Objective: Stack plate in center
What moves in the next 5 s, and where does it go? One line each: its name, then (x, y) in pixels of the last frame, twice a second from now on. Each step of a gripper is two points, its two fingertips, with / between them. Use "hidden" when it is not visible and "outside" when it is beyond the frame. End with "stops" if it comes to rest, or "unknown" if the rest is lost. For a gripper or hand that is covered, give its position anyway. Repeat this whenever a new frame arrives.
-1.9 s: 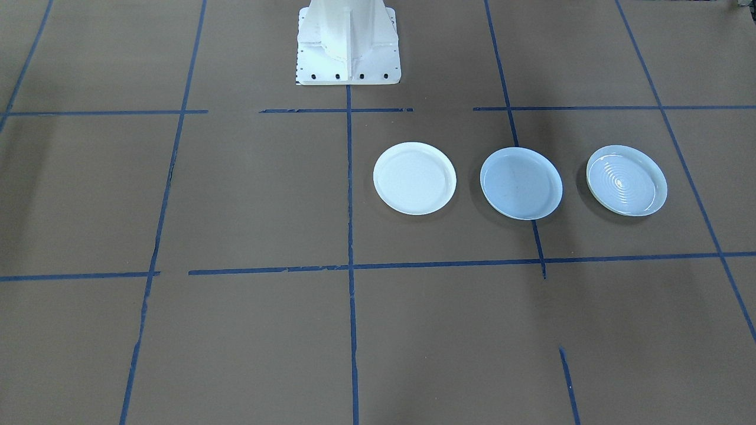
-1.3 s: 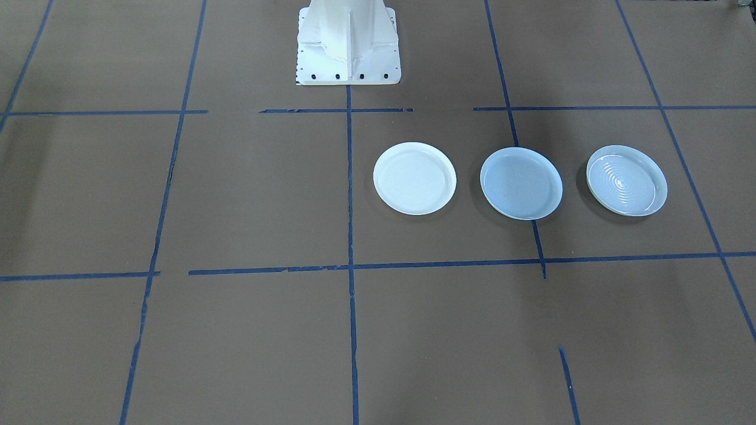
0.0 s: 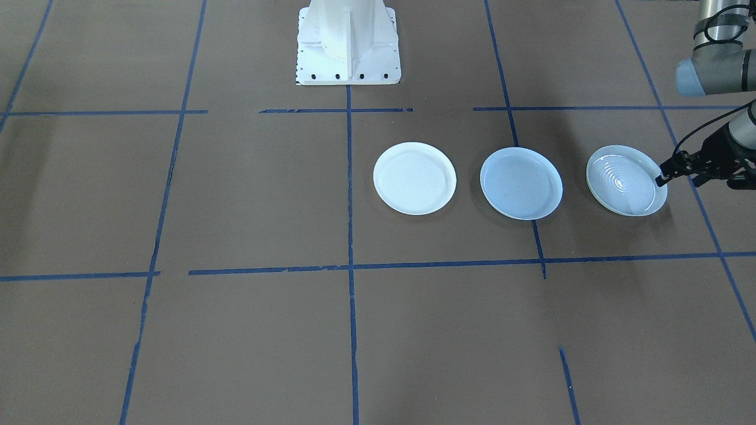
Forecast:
light blue plate: (626, 181) (626, 181) (626, 181) (622, 182) (637, 178) (657, 174) (657, 177) (641, 179) (585, 175) (535, 172) (529, 176)
black robot gripper: (658, 184)/(696, 184) (650, 184)/(684, 184) (642, 183)/(672, 184) (647, 184)/(657, 185) (669, 178)/(673, 180) (695, 171)/(699, 173) (695, 170)/(698, 173) (677, 169)/(681, 173) (619, 165)/(622, 169) (565, 162)/(570, 165) (544, 162)/(560, 165)

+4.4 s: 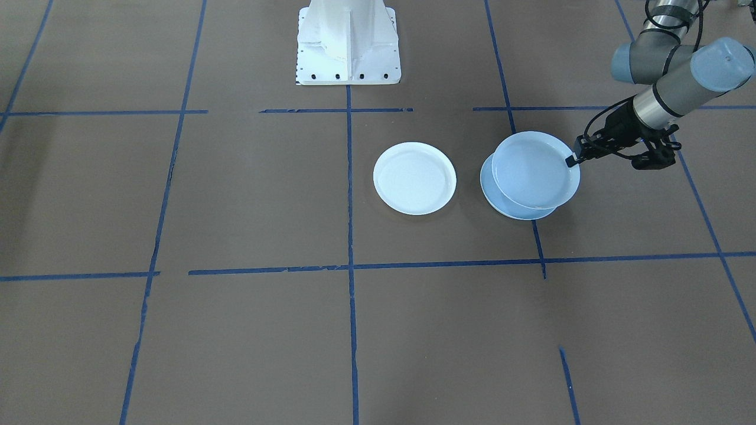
light blue plate: (535, 171) (530, 176) (525, 180) stops
white plate: (415, 178) (415, 178) (415, 178) (415, 178) (415, 178) (415, 178) (415, 178) (415, 177) (416, 174) (426, 161) (450, 161)
black robot gripper: (567, 162)/(571, 165) (546, 162)/(561, 165) (526, 163)/(552, 164) (502, 164)/(536, 165) (470, 166)/(506, 169) (437, 169)/(475, 173) (438, 172)/(465, 175) (444, 171)/(458, 173) (451, 166)/(456, 168) (463, 153)/(467, 154) (488, 152)/(493, 153)

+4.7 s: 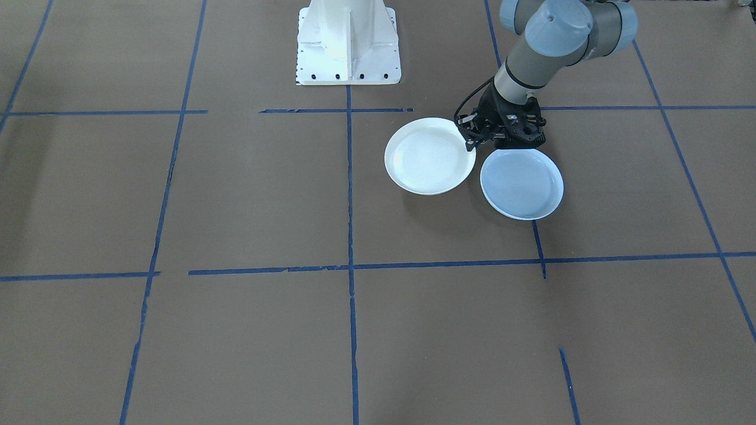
white plate: (430, 156) (465, 165) (501, 175) (535, 184) (527, 183) stops
black robot gripper: (468, 148)/(471, 149) (504, 155)/(510, 156) (539, 162)/(548, 163) (574, 169)/(586, 170) (580, 169)/(613, 175) (625, 172)/(669, 180) (716, 178)/(755, 185) outside outside outside outside

